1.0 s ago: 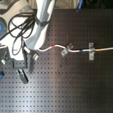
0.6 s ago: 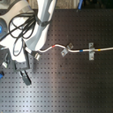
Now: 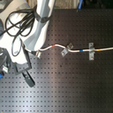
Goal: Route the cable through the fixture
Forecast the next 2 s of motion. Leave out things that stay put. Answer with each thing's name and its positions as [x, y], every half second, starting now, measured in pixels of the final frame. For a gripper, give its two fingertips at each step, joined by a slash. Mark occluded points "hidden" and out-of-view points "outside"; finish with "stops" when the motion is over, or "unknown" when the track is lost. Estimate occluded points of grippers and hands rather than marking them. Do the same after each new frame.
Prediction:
robot's right gripper: [26, 44]/[25, 43] [27, 45]/[26, 44] [25, 46]/[25, 45] [25, 47]/[25, 46] [25, 49]/[25, 48]

